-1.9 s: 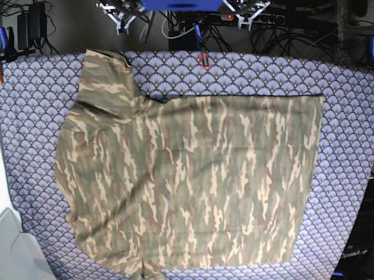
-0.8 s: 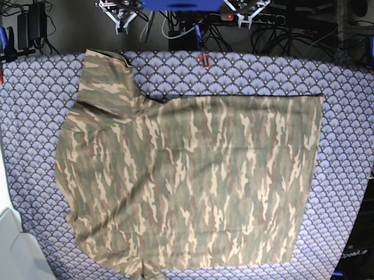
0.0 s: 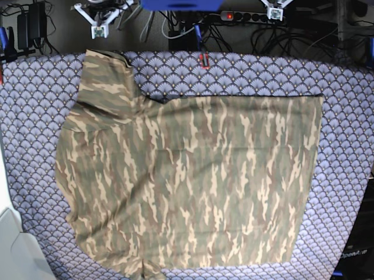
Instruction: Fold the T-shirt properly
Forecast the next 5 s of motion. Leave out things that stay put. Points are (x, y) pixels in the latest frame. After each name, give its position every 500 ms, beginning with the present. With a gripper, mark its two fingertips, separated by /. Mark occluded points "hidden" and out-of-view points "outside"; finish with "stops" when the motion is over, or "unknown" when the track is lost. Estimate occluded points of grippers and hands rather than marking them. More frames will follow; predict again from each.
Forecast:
robot's left gripper: (264, 8)/(264, 8) (290, 40)/(290, 40) (312, 43)/(301, 44) (314, 45)/(303, 46) (314, 45)/(303, 46) (314, 45)/(303, 46) (314, 45)/(303, 46) (314, 49)/(303, 50) (310, 58)/(299, 60) (311, 75)/(301, 77) (337, 85)/(328, 90)
robot's right gripper: (113, 22)/(111, 22) (107, 53)/(106, 53) (93, 75)/(82, 79) (66, 69)/(56, 70) (69, 72)/(59, 73) (74, 82)/(59, 83) (83, 71)/(68, 71) (94, 74)/(79, 76) (100, 74)/(94, 75) (102, 77)/(101, 77) (102, 77)/(101, 77)

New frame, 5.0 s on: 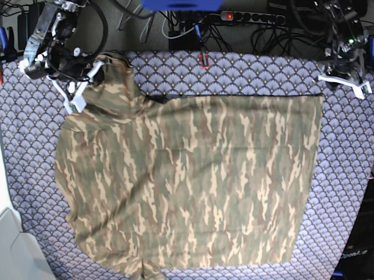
camouflage T-shirt: (181, 174) (181, 174) (181, 174) (181, 174) (181, 174) (183, 170) (185, 163) (188, 156) (189, 154) (188, 172) (191, 185)
robot's left gripper: (337, 85)/(328, 90) (331, 104)/(322, 108) (326, 105)/(319, 110) (310, 104)/(302, 108) (306, 104)/(306, 104) (304, 93)/(303, 93) (318, 84)/(318, 84) (321, 77)/(320, 77) (323, 81)/(322, 81) (326, 114)/(325, 114) (335, 152)/(335, 152)
robot's right gripper: (102, 77)/(101, 77) (102, 77)/(101, 77) (102, 77)/(101, 77) (102, 77)/(101, 77) (102, 77)/(101, 77) (102, 75)/(101, 75) (89, 67)/(88, 67) (85, 54)/(84, 55) (85, 73)/(84, 73) (76, 125)/(75, 126) (87, 160)/(85, 160)

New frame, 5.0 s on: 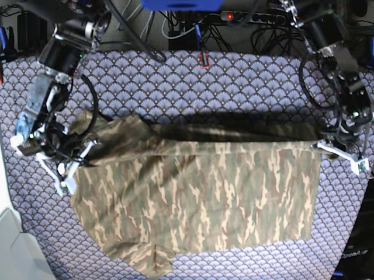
robot's left gripper: (335, 152)/(335, 152) (319, 165)/(318, 165) (323, 164)/(322, 164) (322, 167)/(321, 167) (330, 166)/(316, 168) (335, 137)/(318, 138) (334, 126)/(319, 131) (327, 134)/(312, 139) (323, 136)/(309, 142) (314, 141)/(313, 142) (316, 134)/(315, 134)
robot's right gripper: (87, 160)/(85, 160) (83, 178)/(82, 178) (87, 192)/(86, 193) (93, 195)/(92, 195) (97, 192)/(82, 197) (69, 157)/(54, 162) (72, 143)/(56, 148) (72, 139)/(56, 145) (72, 139)/(56, 145) (70, 136)/(54, 142) (77, 143)/(60, 149)

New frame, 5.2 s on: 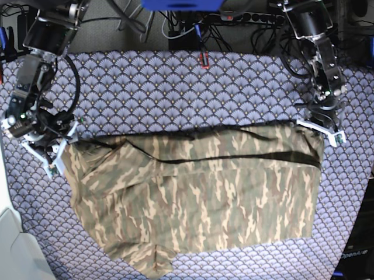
camouflage T-shirt: (189, 191) (189, 191) (189, 191) (191, 189) (192, 186) (194, 181) (197, 174) (202, 165) (203, 162) stops
robot's left gripper: (316, 134)/(315, 134) (316, 134)/(315, 134) (317, 134)/(316, 134) (323, 135)/(322, 135) (325, 132)/(324, 132) (326, 126)/(325, 126) (331, 128)/(330, 129) (340, 110)/(339, 110) (339, 103)/(338, 103) (335, 101)/(334, 101) (332, 98)/(331, 98)
robot's right gripper: (77, 141)/(61, 147) (84, 139)/(69, 144) (81, 147)/(66, 151) (70, 152)/(67, 153) (68, 142)/(66, 142) (68, 140)/(66, 141) (63, 125)/(61, 126) (51, 101)/(50, 102) (51, 95)/(50, 96) (46, 97)/(43, 98) (46, 101)/(41, 103)

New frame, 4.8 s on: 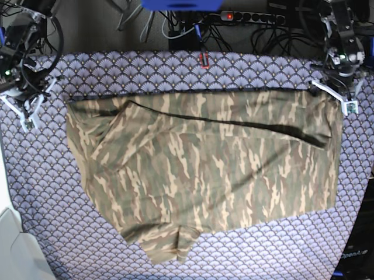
camouflage T-shirt: (203, 161) (203, 161) (203, 161) (203, 161) (203, 161) (203, 160) (203, 159) (196, 146) (196, 143) stops
robot's left gripper: (333, 98)/(332, 99) (332, 102)/(331, 103) (333, 111)/(332, 111) (333, 113)/(332, 113) (333, 112)/(332, 112) (333, 110)/(332, 110) (333, 101)/(332, 101) (334, 93)/(333, 93) (333, 84)/(332, 84) (341, 83)/(324, 84) (358, 84)/(341, 88)
robot's right gripper: (45, 98)/(42, 99) (55, 102)/(44, 105) (78, 116)/(66, 119) (75, 116)/(63, 119) (78, 108)/(68, 111) (80, 106)/(73, 108) (76, 98)/(75, 99) (66, 81)/(64, 82) (67, 75)/(65, 76) (59, 76)/(48, 77) (64, 89)/(53, 91)

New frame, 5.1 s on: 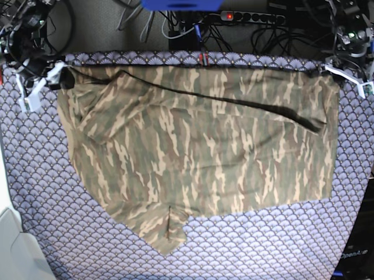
robot's left gripper: (357, 82)/(341, 86) (358, 86)/(341, 90) (358, 85)/(341, 89) (358, 86)/(341, 90) (358, 86)/(342, 90) (363, 94)/(345, 99) (363, 95)/(345, 99) (363, 95)/(346, 99) (363, 95)/(346, 99) (363, 95)/(346, 99) (364, 104)/(347, 109)
robot's right gripper: (72, 86)/(61, 87) (98, 84)/(88, 86) (110, 87)/(100, 88) (112, 90)/(102, 91) (111, 90)/(101, 90) (117, 89)/(107, 89) (117, 99)/(111, 99) (136, 116)/(133, 117) (143, 157)/(140, 157) (161, 176)/(158, 177) (103, 143)/(102, 143)

